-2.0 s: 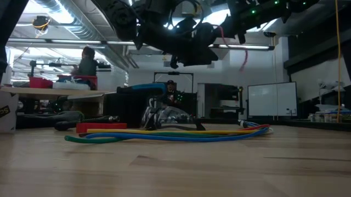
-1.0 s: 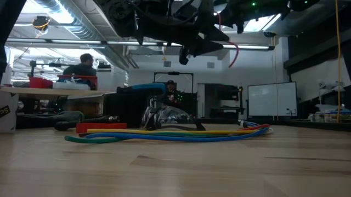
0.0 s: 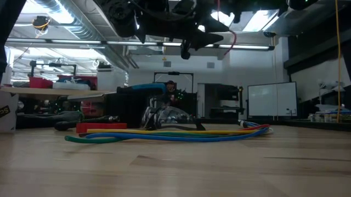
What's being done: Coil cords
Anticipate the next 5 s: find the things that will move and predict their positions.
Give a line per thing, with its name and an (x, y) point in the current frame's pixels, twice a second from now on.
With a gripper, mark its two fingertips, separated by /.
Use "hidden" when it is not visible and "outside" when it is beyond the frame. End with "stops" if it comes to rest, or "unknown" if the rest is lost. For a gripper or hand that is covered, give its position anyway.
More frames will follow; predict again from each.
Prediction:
black wire spool: (206, 7) (206, 6) (205, 5) (205, 5) (209, 11) (217, 22) (224, 35) (227, 56) (224, 75) (210, 75) (201, 64)
thin red wire: (226, 30) (226, 31) (225, 31) (222, 37) (215, 50) (209, 61) (202, 72) (204, 73) (209, 72) (211, 74) (212, 70)
robot's left gripper: (224, 37)/(229, 30) (226, 35)/(230, 27) (226, 35)/(230, 29) (227, 35)/(228, 35) (217, 65)/(218, 65) (208, 76)/(208, 76) (199, 84)/(199, 84) (203, 76)/(203, 76) (209, 69)/(209, 69) (214, 61)/(214, 61) (214, 61)/(214, 61)
robot's right gripper: (209, 5)/(209, 5) (206, 7)/(206, 7) (204, 9)/(204, 9) (204, 10)/(204, 10) (214, 13)/(214, 13) (225, 20)/(225, 20) (230, 33)/(230, 33) (234, 54)/(234, 54) (231, 71)/(231, 71) (216, 75)/(216, 75) (206, 65)/(206, 65)

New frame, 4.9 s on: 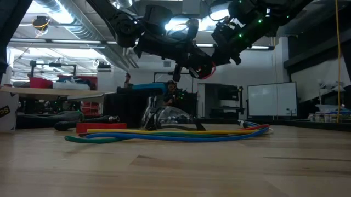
black wire spool: (201, 67) (200, 52) (202, 38) (203, 33) (203, 30) (202, 27) (202, 26) (201, 22) (202, 15) (201, 11) (200, 10)
thin red wire: (212, 71) (209, 65) (208, 57) (208, 53) (212, 40) (221, 23) (224, 20) (223, 18) (222, 12) (220, 11) (218, 8)
robot's left gripper: (215, 60)/(215, 60) (212, 61)/(212, 61) (210, 49)/(210, 49) (210, 48)/(210, 48) (211, 50)/(213, 50) (210, 49)/(213, 48) (215, 45)/(219, 41) (220, 27)/(222, 21) (219, 19)/(221, 13) (219, 19)/(221, 13) (221, 12)/(222, 5)
robot's right gripper: (207, 67)/(208, 67) (206, 55)/(206, 55) (210, 36)/(210, 36) (211, 33)/(211, 33) (211, 29)/(211, 30) (211, 28)/(211, 28) (211, 28)/(211, 28) (210, 25)/(210, 25) (205, 17)/(205, 17) (200, 14)/(200, 14) (200, 13)/(200, 13)

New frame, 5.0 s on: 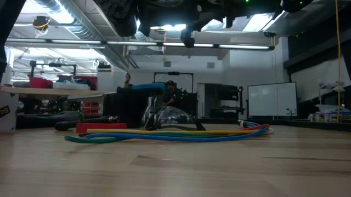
black wire spool: (200, 10) (200, 10) (200, 10) (204, 11) (210, 16) (215, 24) (220, 31) (223, 33) (230, 28) (237, 27) (238, 33)
thin red wire: (218, 8) (217, 8) (217, 6) (216, 11) (217, 23) (219, 33) (222, 44) (224, 47) (228, 43) (235, 35) (243, 30)
robot's left gripper: (221, 12)/(222, 5) (219, 10)/(221, 3) (217, 10)/(219, 4) (219, 10)/(219, 9) (222, 34)/(222, 33) (221, 50)/(221, 50) (221, 50)/(221, 50) (223, 49)/(223, 49) (225, 46)/(225, 46) (228, 41)/(228, 41) (228, 35)/(228, 35)
robot's right gripper: (200, 13)/(200, 13) (200, 15)/(200, 15) (200, 16)/(200, 16) (200, 16)/(200, 16) (204, 24)/(204, 24) (218, 34)/(218, 34) (224, 35)/(224, 35) (228, 37)/(228, 37) (236, 30)/(236, 30) (251, 28)/(250, 28) (258, 25)/(258, 25)

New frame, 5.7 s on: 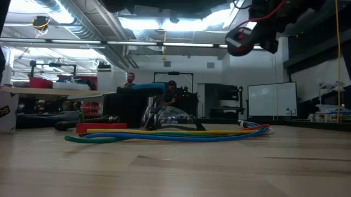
black wire spool: (240, 41) (233, 41) (227, 41) (220, 41) (212, 29) (205, 12) (203, 8) stops
thin red wire: (254, 21) (249, 22) (243, 23) (237, 24) (229, 17) (222, 4) hidden hidden hidden hidden hidden
robot's left gripper: (217, 6)/(217, 5) (219, 2)/(220, 1) (222, 0)/outside (209, 23)/(214, 22) (222, 7)/(225, 5) (225, 4)/outside (224, 3)/outside (223, 1)/outside outside outside (223, 6)/(224, 4)
robot's right gripper: (247, 44)/(247, 44) (234, 37)/(234, 37) (227, 44)/(227, 44) (227, 43)/(227, 43) (219, 33)/(219, 33) (214, 16)/(214, 16) (207, 9)/(207, 9) (206, 7)/(206, 7) stops

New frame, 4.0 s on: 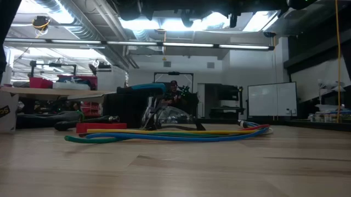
black wire spool: (201, 7) (201, 7) (201, 7) (201, 7) (200, 6) (200, 6) (200, 5) (203, 4) (214, 1) (225, 3) (232, 6)
thin red wire: hidden hidden hidden hidden hidden hidden hidden hidden (222, 13) (226, 14) (230, 15)
robot's left gripper: outside outside (223, 6)/(224, 4) (223, 5)/(226, 1) outside outside outside (226, 11)/(226, 11) (226, 18)/(226, 18) (228, 21)/(228, 21) (226, 17)/(226, 17)
robot's right gripper: (206, 6)/(206, 6) (206, 6)/(206, 6) (206, 6)/(206, 6) (206, 6)/(206, 6) (203, 4)/(203, 4) (201, 5)/(201, 5) (201, 3)/(201, 3) outside outside (228, 10)/(228, 10) (239, 10)/(239, 10)

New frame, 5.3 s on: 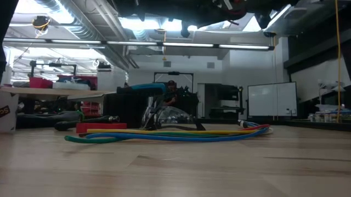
black wire spool: (234, 7) (235, 5) (236, 5) (237, 4) (237, 3) (236, 5) (235, 6) (236, 5) (238, 4) (240, 3) (241, 1)
thin red wire: (231, 15) (233, 14) (236, 12) (238, 10) (239, 7) (238, 9) (237, 12) (238, 11) (239, 9) (241, 7) (243, 4)
robot's left gripper: (226, 17)/(227, 17) (227, 15)/(228, 14) (227, 15)/(228, 13) (226, 13)/(229, 9) (229, 7)/(229, 7) (229, 9)/(229, 9) (228, 11)/(228, 11) (224, 17)/(224, 17) (226, 15)/(226, 15) (230, 10)/(231, 9) (230, 8)/(233, 4)
robot's right gripper: (241, 10)/(241, 10) (242, 9)/(242, 9) (242, 8)/(242, 8) (242, 7)/(242, 7) (243, 6)/(243, 7) (243, 6)/(243, 7) (243, 5)/(241, 12) (243, 6)/(241, 13) (244, 8)/(244, 9) (246, 5)/(246, 5) (248, 2)/(248, 2)

